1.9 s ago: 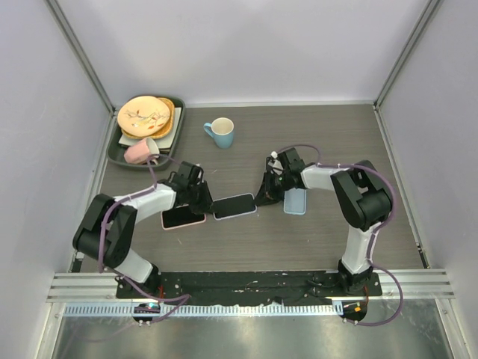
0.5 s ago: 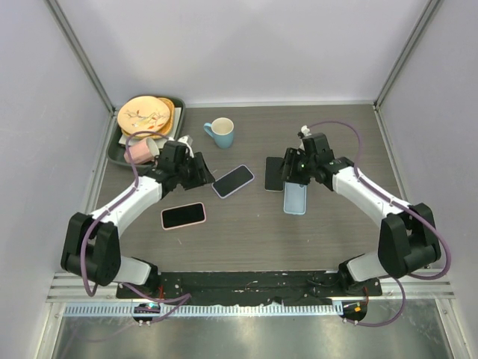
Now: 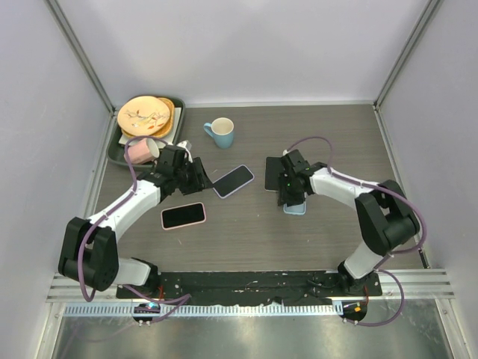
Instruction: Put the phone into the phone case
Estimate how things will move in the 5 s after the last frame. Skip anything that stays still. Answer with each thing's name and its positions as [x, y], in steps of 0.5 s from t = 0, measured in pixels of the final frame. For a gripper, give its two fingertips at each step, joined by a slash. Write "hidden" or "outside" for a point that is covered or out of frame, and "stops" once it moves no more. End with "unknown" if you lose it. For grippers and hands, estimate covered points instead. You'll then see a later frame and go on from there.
light blue phone case: [295, 194] [294, 193] [260, 208] [242, 218] [241, 221] [240, 221] [245, 212] [250, 215] stops
robot's left gripper: [202, 188]/[212, 185] [201, 190]/[212, 187] [199, 191]/[210, 187] [201, 196]/[210, 192] [220, 202]/[230, 203] [221, 207]/[227, 208] [225, 211]/[225, 211] [230, 220]/[230, 220] [223, 228]/[236, 225] [219, 219]/[237, 217] [229, 199]/[244, 194]
robot's right gripper: [280, 204]/[288, 204] [283, 203]/[284, 203] [253, 215]/[253, 215] [240, 230]/[249, 222] [260, 206]/[271, 203] [262, 206]/[272, 205] [262, 204]/[272, 203] [263, 205]/[273, 204] [264, 204]/[274, 203] [265, 201]/[276, 201] [290, 191]/[305, 197]

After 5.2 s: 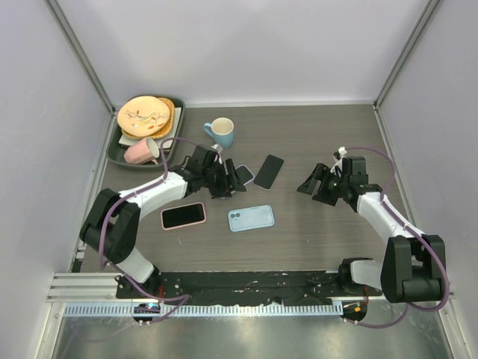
black phone: [269, 172] [269, 172] [269, 172] [271, 174] [274, 180] [272, 183] [270, 185] stops
robot's left gripper: [232, 195]/[245, 189] [243, 178]/[256, 174] [249, 164]/[261, 161] [259, 174]/[268, 171] [277, 198]/[284, 194] [267, 187]/[277, 185] [252, 164]/[263, 162] [255, 170]/[266, 169] [258, 173]/[265, 172] [257, 175]/[261, 174] [268, 189]/[270, 188]
robot's right gripper: [298, 190]/[312, 197] [294, 186]/[307, 194] [283, 176]/[295, 185] [277, 167]/[288, 177] [270, 169]/[281, 177] [280, 170]/[291, 179] [285, 192]/[297, 202] [281, 192]/[291, 202] [278, 187]/[286, 197] stops

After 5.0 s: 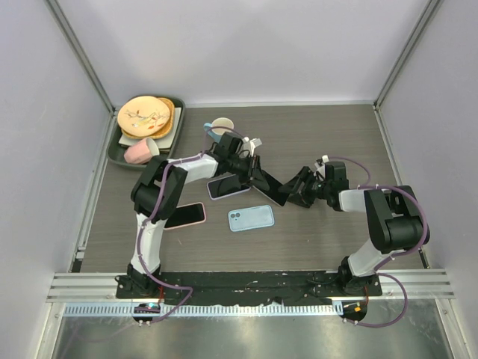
black phone: [270, 188] [267, 186] [238, 172] [226, 175] [220, 177] [221, 178] [221, 179] [241, 179] [263, 178] [274, 178] [274, 179]
robot's left gripper: [268, 189]/[270, 188] [264, 187]/[266, 187] [236, 175]/[238, 174] [216, 182]/[217, 181] [217, 183]/[218, 182] [217, 181]/[218, 180] [213, 186]/[219, 181] [208, 194]/[220, 191] [221, 218]/[230, 219] [227, 215]/[233, 215] [228, 213]/[229, 213]
robot's right gripper: [279, 190]/[287, 199] [280, 190]/[289, 199] [272, 178]/[284, 185] [240, 185]/[248, 191] [236, 176]/[240, 181] [234, 177]/[234, 178] [233, 178]/[233, 179] [270, 175]/[271, 176] [284, 176]/[285, 176] stops

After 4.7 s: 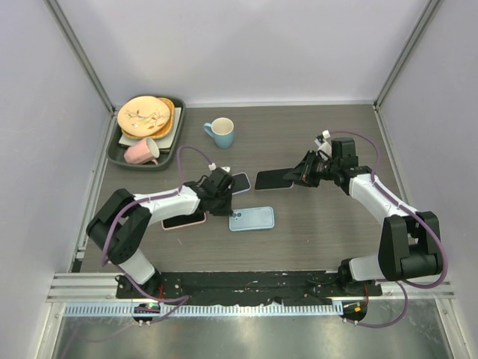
black phone: [274, 179] [273, 179] [270, 184] [256, 198] [243, 213] [243, 216] [241, 217] [239, 218] stops
light blue phone case: [251, 219] [244, 220] [240, 221] [240, 221] [240, 221] [240, 221] [240, 221] [240, 221] [238, 220] stops
robot's left gripper: [230, 213]/[230, 213] [222, 214]/[222, 214] [211, 210]/[228, 209] [206, 193]/[224, 192] [202, 196]/[221, 195] [201, 199]/[220, 198] [202, 203]/[220, 201] [208, 206]/[225, 205] [225, 216]/[235, 215] [241, 216]/[243, 216] [243, 219]/[243, 219]
robot's right gripper: [285, 178]/[286, 179] [284, 179]/[285, 180] [283, 180]/[284, 181] [260, 197]/[261, 198] [253, 212]/[255, 212] [252, 213]/[253, 213] [251, 215]/[252, 216] [250, 215]/[251, 215] [249, 214]/[251, 214] [243, 215]/[251, 215] [244, 212]/[257, 209]

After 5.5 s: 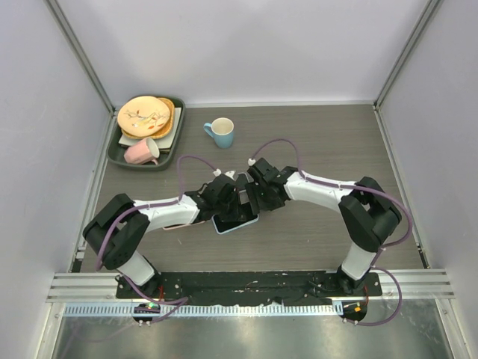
robot's left gripper: [245, 218]/[245, 218] [245, 218]/[245, 218] [245, 218]/[246, 218] [245, 218]/[245, 218] [244, 218]/[244, 218] [241, 218]/[241, 218] [240, 217]/[240, 217] [244, 209]/[244, 209] [245, 208]/[245, 208] [241, 210]/[242, 210] [225, 197]/[240, 196]
robot's right gripper: [256, 212]/[271, 208] [262, 216]/[275, 217] [256, 217]/[260, 218] [256, 219]/[259, 219] [253, 216]/[260, 216] [253, 207]/[259, 208] [250, 203]/[253, 204] [251, 204]/[253, 204] [251, 204]/[253, 203] [254, 204]/[255, 204] [264, 177]/[277, 182]

